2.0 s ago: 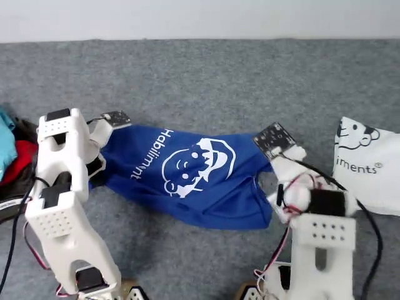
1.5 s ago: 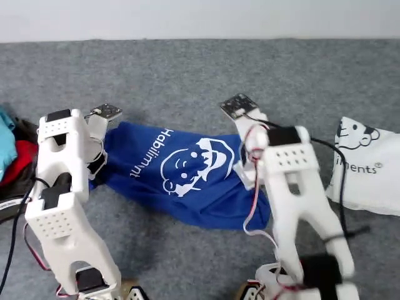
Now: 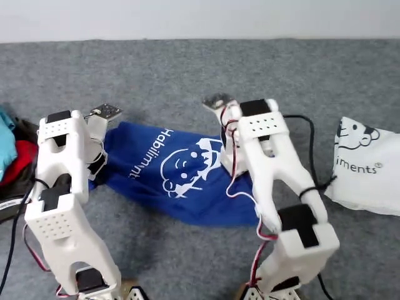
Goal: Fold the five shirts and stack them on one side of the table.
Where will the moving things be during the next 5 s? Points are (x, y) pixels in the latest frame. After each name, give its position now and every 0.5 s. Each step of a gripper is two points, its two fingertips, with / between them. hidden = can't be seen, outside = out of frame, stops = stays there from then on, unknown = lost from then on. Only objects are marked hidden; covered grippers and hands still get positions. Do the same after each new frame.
blue printed T-shirt: (182, 172) (202, 150) (195, 116) (208, 98) (225, 150) (228, 158) (225, 149) (224, 157) (224, 174) (227, 184) (229, 190)
left gripper: (98, 184)/(95, 181) (105, 138)/(102, 134) (90, 78)/(86, 73) (44, 35)/(39, 31) (50, 82)/(46, 77) (106, 110)/(103, 106) (128, 103)/(124, 99) (129, 109)/(125, 104) (132, 141)/(129, 136) (135, 185)/(131, 181) (136, 206)/(132, 200)
right gripper: (244, 167)/(248, 164) (277, 124)/(282, 120) (314, 66)/(320, 62) (378, 26)/(385, 20) (394, 71)/(399, 64) (342, 61)/(348, 56) (308, 45)/(313, 42) (303, 69)/(309, 65) (305, 112)/(310, 108) (310, 162)/(315, 158) (326, 185)/(331, 182)

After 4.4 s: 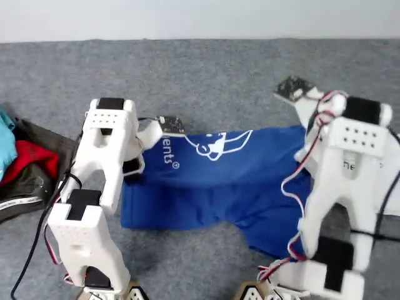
blue printed T-shirt: (226, 183) (229, 188) (228, 191) stops
left gripper: (135, 181)/(131, 177) (135, 202)/(132, 197) (134, 209)/(130, 195) (133, 201)/(129, 185) (139, 210)/(136, 199) (142, 211)/(139, 203) (159, 208)/(155, 200) (206, 213)/(202, 204) (251, 230)/(249, 219) (269, 251)/(269, 236) (284, 253)/(279, 241)
right gripper: (307, 157)/(312, 154) (323, 181)/(328, 177) (327, 201)/(339, 193) (318, 203)/(332, 194) (308, 202)/(321, 194) (309, 203)/(321, 195) (328, 204)/(339, 196) (342, 213)/(352, 206) (340, 224)/(349, 217) (334, 229)/(343, 222) (333, 229)/(342, 223)

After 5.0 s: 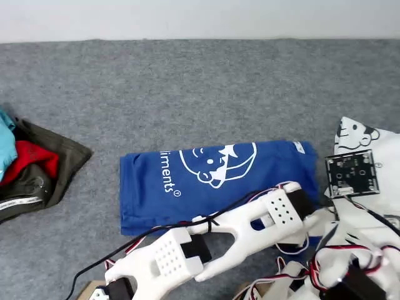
blue printed T-shirt: (226, 193) (223, 189) (218, 186) (216, 185) (216, 184) (216, 184) (216, 184) (218, 187) stops
left gripper: (284, 253)/(279, 241) (289, 228)/(288, 223) (271, 202)/(269, 197) (257, 182)/(254, 176) (247, 170)/(243, 164) (244, 166)/(240, 161) (239, 167)/(235, 161) (261, 191)/(258, 185) (263, 198)/(260, 192) (250, 184)/(247, 178) (260, 188)/(257, 181)

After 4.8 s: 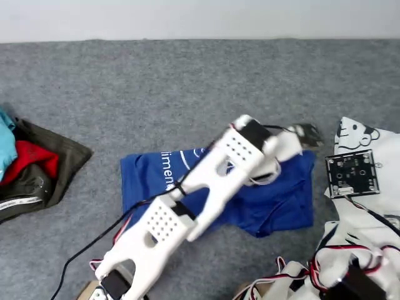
left gripper: (257, 182)/(254, 176) (264, 198)/(261, 190) (274, 206)/(271, 198) (281, 209)/(278, 200) (274, 205)/(271, 197) (274, 205)/(271, 196) (284, 210)/(281, 200) (284, 215)/(281, 205) (273, 211)/(270, 200) (260, 198)/(255, 188) (244, 180)/(238, 168)

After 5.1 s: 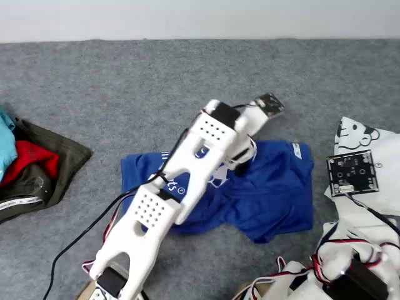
left gripper: (241, 176)/(234, 164) (229, 157)/(221, 147) (236, 162)/(227, 151) (229, 161)/(220, 150) (211, 153)/(202, 142) (193, 145)/(182, 135) (183, 143)/(171, 133) (179, 145)/(167, 135) (176, 146)/(163, 136) (176, 146)/(163, 136) (173, 148)/(160, 139)
right gripper: (333, 229)/(342, 222) (333, 229)/(342, 222) (333, 229)/(342, 222) (331, 228)/(340, 222) (315, 216)/(324, 209) (290, 195)/(299, 188) (275, 185)/(284, 179) (268, 183)/(276, 178) (266, 183)/(273, 178) (282, 193)/(289, 188) (288, 195)/(295, 190)

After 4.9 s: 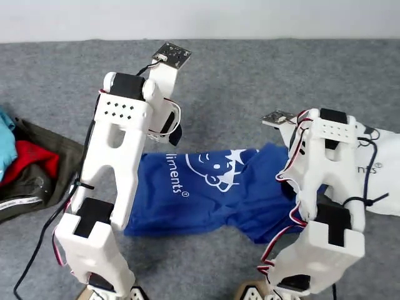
left gripper: (176, 146)/(163, 136) (160, 158)/(148, 149) (144, 170)/(133, 161) (150, 183)/(140, 174) (170, 196)/(162, 188) (190, 210)/(184, 201) (208, 208)/(202, 199) (226, 203)/(220, 194) (243, 198)/(238, 189) (276, 225)/(272, 214) (283, 231)/(279, 219)
right gripper: (289, 198)/(296, 193) (283, 185)/(291, 180) (277, 171)/(285, 166) (284, 161)/(292, 156) (299, 152)/(308, 147) (314, 144)/(324, 139) (330, 143)/(340, 139) (347, 144)/(356, 140) (363, 145)/(372, 142) (365, 145)/(374, 141) (356, 159)/(365, 154)

